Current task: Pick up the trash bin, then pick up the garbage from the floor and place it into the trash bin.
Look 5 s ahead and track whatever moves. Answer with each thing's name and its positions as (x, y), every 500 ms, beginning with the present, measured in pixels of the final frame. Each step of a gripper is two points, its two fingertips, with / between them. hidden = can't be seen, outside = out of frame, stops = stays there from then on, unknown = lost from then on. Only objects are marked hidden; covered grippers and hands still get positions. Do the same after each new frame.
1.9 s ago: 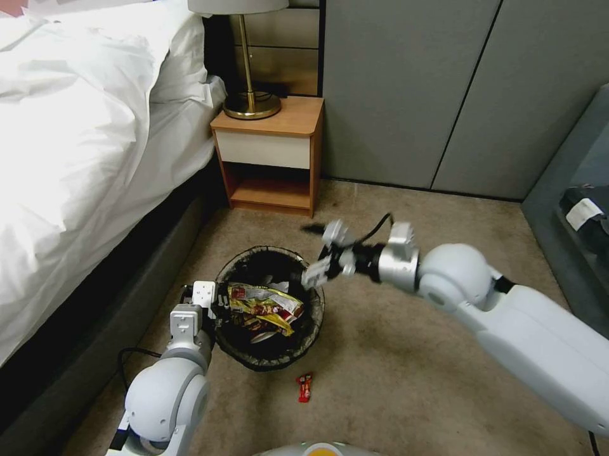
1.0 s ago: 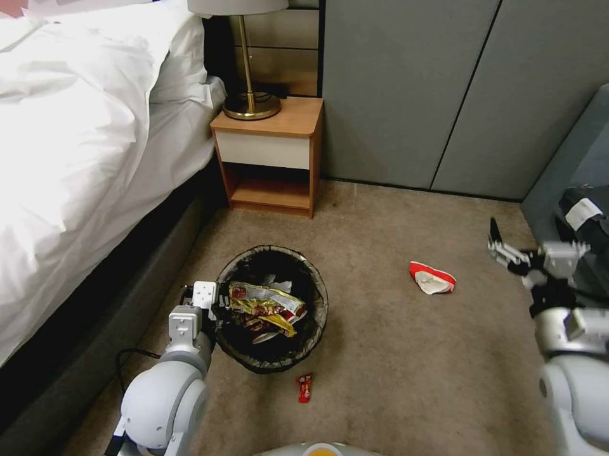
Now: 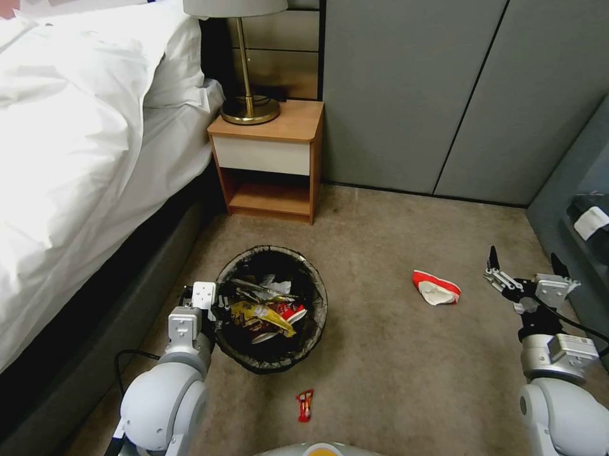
crushed red and white paper cup: (437, 288) (442, 301) (443, 306) (443, 306) (443, 306) (443, 306) (443, 306) (443, 306) (443, 307) (453, 301) (451, 262)
small red candy wrapper: (304, 406) (304, 428) (304, 437) stops
robot's right gripper: (554, 255)/(495, 248) (555, 254)/(496, 247) (530, 253)/(477, 254) (470, 252)/(437, 262) (468, 273)/(444, 289) (460, 289)/(438, 307) (456, 296)/(435, 314) (442, 300)/(424, 316) (437, 308)/(428, 316) (442, 304)/(442, 304) (447, 269)/(447, 269)

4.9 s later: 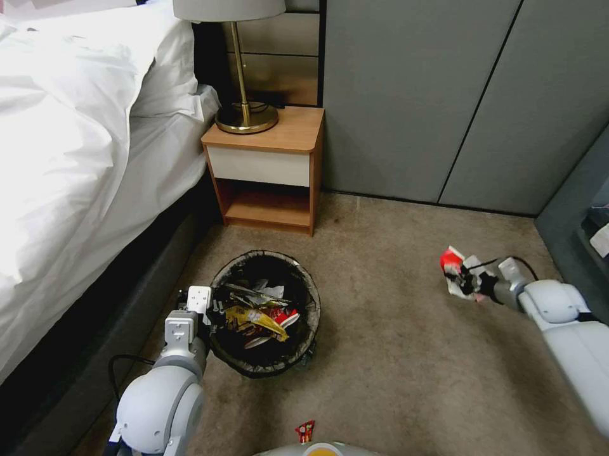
crushed red and white paper cup: (462, 274) (405, 215) (332, 226) (278, 265) (275, 272) (273, 278) (276, 279) (275, 283) (269, 289) (264, 312) (263, 318)
robot's right gripper: (447, 280)/(447, 280) (384, 215)/(384, 216) (316, 232)/(316, 232) (263, 276)/(263, 276) (252, 284)/(252, 284) (258, 286)/(257, 288) (265, 280)/(255, 301) (273, 275)/(256, 310) (282, 280)/(258, 303) (312, 217)/(284, 238) (375, 162)/(338, 180)

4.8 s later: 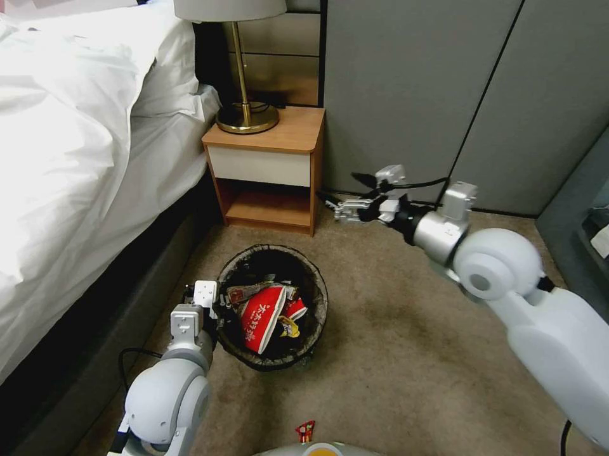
plastic bottle with green label: (304, 341) (304, 341) (304, 341) (304, 341) (305, 341) (309, 341) (316, 342) (330, 343) (346, 346) (361, 350) (364, 351)
small red candy wrapper: (304, 437) (304, 437) (304, 437) (304, 437) (305, 437) (308, 437) (313, 437) (323, 438) (334, 440) (345, 442) (347, 443)
robot's right gripper: (354, 174)/(319, 192) (450, 164)/(402, 182) (481, 226)/(429, 231) (470, 230)/(420, 235) (462, 232)/(414, 237) (461, 235)/(413, 240) (459, 237)/(412, 242) (458, 238)/(411, 244) (457, 239)/(411, 244) (456, 241)/(409, 246) (428, 277)/(388, 273)

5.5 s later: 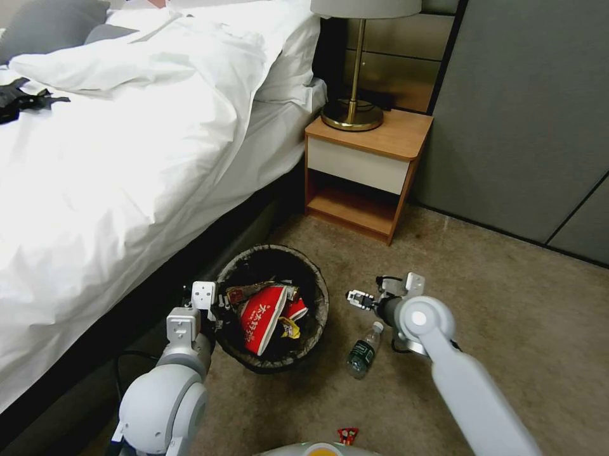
plastic bottle with green label: (364, 351) (364, 351) (364, 351) (364, 351) (363, 351) (360, 359) (366, 339) (367, 280) (330, 235) (282, 262) (262, 278)
robot's right gripper: (380, 305)/(349, 293) (378, 326)/(348, 313) (387, 337)/(357, 322) (383, 350)/(353, 335) (380, 354)/(353, 341) (368, 355)/(352, 347) (367, 343)/(360, 339) (371, 267)/(363, 267) (316, 220)/(312, 229) (264, 254)/(261, 264) (248, 271)/(245, 280)

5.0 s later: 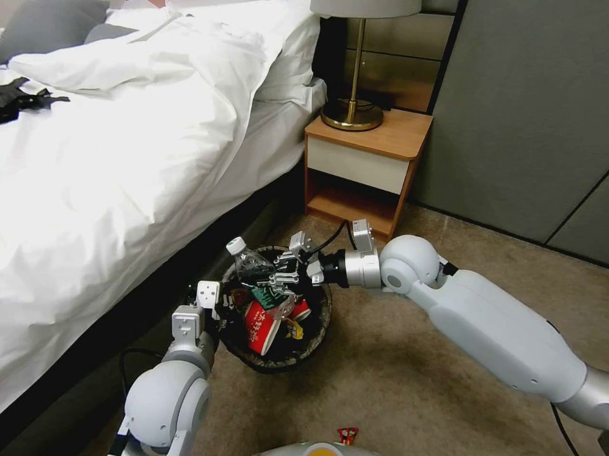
crushed red and white paper cup: (265, 320) (265, 320) (266, 317) (266, 310) (267, 305) stops
plastic bottle with green label: (261, 279) (268, 302) (263, 325) (256, 329) (256, 326) (255, 324) (254, 325) (255, 326) stops
small red candy wrapper: (347, 443) (347, 443) (347, 443) (347, 443) (347, 443) (347, 443) (347, 438) (347, 431) (346, 423) (345, 406) (343, 389)
robot's right gripper: (249, 271)/(246, 280) (260, 263)/(249, 286) (268, 254)/(250, 288) (328, 164)/(294, 184) (547, 188)/(486, 185) (554, 248)/(493, 239) (548, 250)/(488, 240) (543, 251)/(484, 241) (539, 252)/(481, 242) stops

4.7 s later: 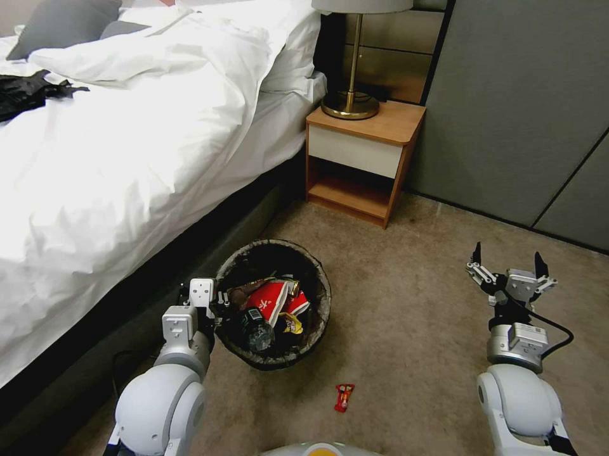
small red candy wrapper: (344, 397) (343, 384) (342, 378) stops
robot's right gripper: (537, 254)/(480, 244) (537, 254)/(480, 244) (543, 252)/(484, 242) (493, 262)/(445, 259) (406, 310)/(376, 312) (381, 340)/(352, 346) (353, 338)/(328, 353) (352, 350)/(328, 367) (351, 361)/(326, 377) (349, 365)/(325, 382) (352, 377)/(327, 396)

